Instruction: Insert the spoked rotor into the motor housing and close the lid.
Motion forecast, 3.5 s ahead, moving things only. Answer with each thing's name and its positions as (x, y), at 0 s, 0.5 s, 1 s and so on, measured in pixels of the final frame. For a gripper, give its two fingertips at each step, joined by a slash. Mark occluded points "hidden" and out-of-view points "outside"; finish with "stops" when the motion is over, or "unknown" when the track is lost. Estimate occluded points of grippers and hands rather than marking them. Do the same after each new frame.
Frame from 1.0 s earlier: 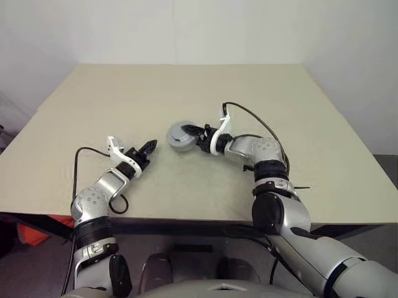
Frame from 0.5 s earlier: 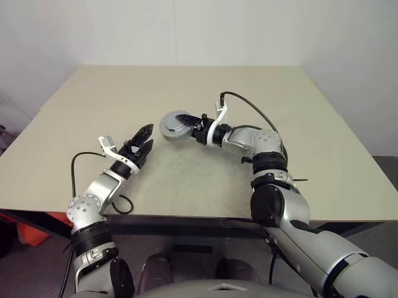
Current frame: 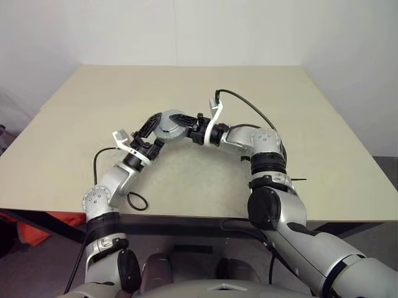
round gray motor housing: (172, 125) (171, 124) (164, 127) (132, 138) (118, 145) (116, 146) stops
left gripper: (162, 112)/(167, 133) (165, 117)/(166, 129) (159, 120)/(159, 132) (127, 130)/(129, 141) (118, 137)/(121, 148) (137, 136)/(146, 146) (157, 134)/(171, 144) (167, 133)/(183, 145)
right gripper: (169, 117)/(172, 128) (169, 115)/(172, 127) (169, 109)/(177, 127) (180, 104)/(192, 119) (185, 109)/(194, 123) (203, 112)/(202, 125) (222, 115)/(211, 127) (229, 121)/(215, 132)

